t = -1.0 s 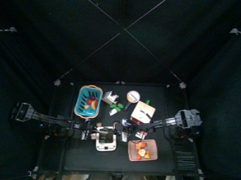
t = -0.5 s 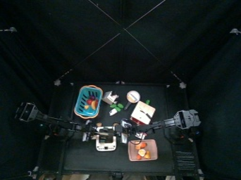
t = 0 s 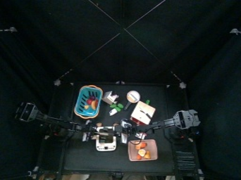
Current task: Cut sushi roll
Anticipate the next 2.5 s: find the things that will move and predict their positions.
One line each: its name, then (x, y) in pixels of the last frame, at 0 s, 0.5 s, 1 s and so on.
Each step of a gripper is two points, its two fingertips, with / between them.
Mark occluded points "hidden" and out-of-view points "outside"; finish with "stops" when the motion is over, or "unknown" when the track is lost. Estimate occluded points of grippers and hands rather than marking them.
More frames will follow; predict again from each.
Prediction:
toy knife: (101, 134) (101, 134) (102, 135) (101, 135) (100, 132) (99, 128)
robot's left gripper: (99, 133)/(98, 136) (99, 133)/(98, 136) (100, 134)/(99, 137) (99, 134)/(99, 137) (100, 130)/(100, 133) (99, 123)/(98, 131)

